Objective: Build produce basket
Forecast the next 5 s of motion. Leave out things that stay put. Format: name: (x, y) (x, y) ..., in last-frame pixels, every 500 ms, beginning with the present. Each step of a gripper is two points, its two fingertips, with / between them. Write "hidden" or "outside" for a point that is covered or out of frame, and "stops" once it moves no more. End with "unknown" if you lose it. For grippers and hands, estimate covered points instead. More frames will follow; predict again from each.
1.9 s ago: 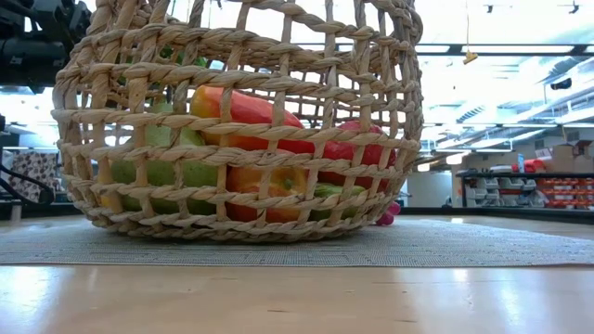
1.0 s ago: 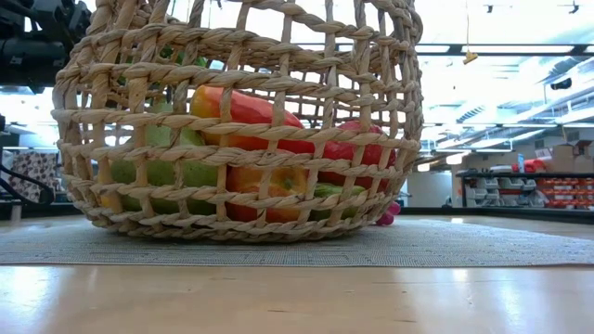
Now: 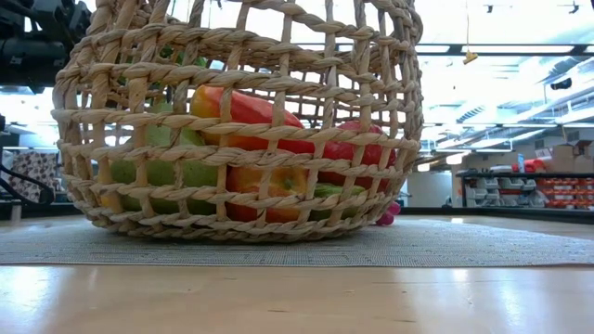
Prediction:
dark red apple: hidden hidden hidden hidden (244, 27) (253, 68) (283, 78) (335, 102) stops
robot's right gripper: outside outside outside outside outside/(263, 36) (230, 32)/(269, 80) outside outside outside outside outside

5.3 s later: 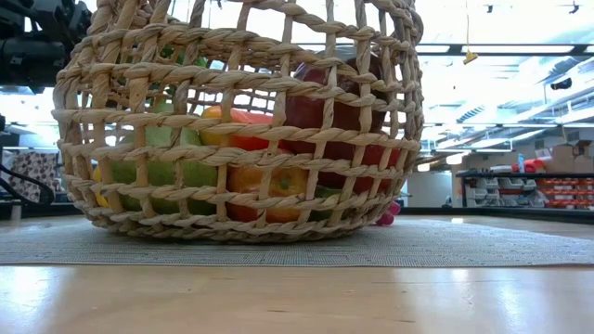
red pomegranate: hidden hidden hidden hidden hidden hidden hidden hidden hidden (250, 0) (235, 49)
robot's right gripper: outside outside outside outside outside outside outside outside outside outside outside/(287, 50)

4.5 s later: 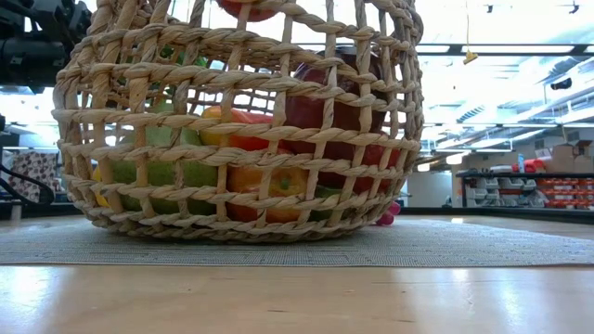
red pomegranate: (250, 0) (235, 49) (221, 98) stops
robot's right gripper: outside outside/(287, 50) outside outside outside/(562, 8) (521, 157)/(541, 157) (450, 154)/(466, 160) (392, 145)/(396, 160) (368, 193)/(375, 205) (368, 209)/(375, 210) (364, 201)/(370, 203)

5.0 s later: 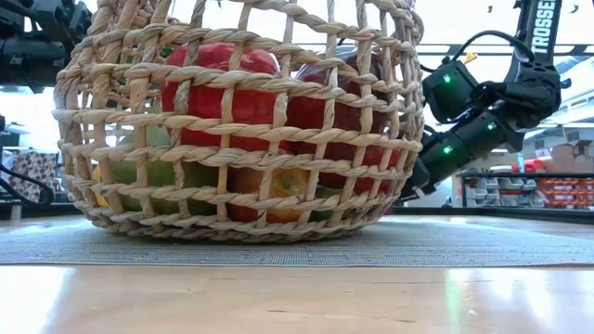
purple grape bunch: (369, 205) (378, 200) (386, 196) (390, 202) (392, 206) (392, 206) hidden hidden (364, 51) hidden hidden
robot's right gripper: (364, 201)/(370, 203) (356, 174)/(362, 176) (350, 150)/(355, 152) (353, 159)/(358, 159) (358, 176)/(368, 177) (361, 212)/(373, 208) (364, 214)/(371, 211) (360, 197)/(365, 196) (356, 110)/(358, 115) outside outside

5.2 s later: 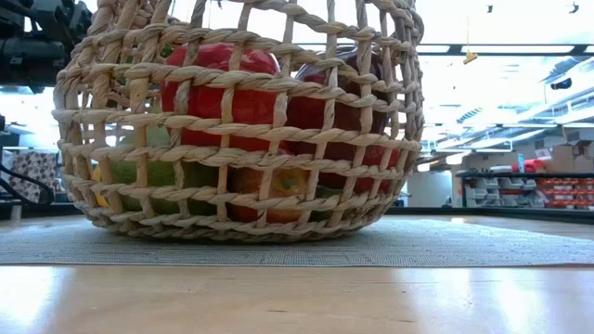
robot's right gripper: outside outside outside outside outside outside outside/(447, 11) (493, 30)/(461, 57) (468, 58)/(455, 77) stops

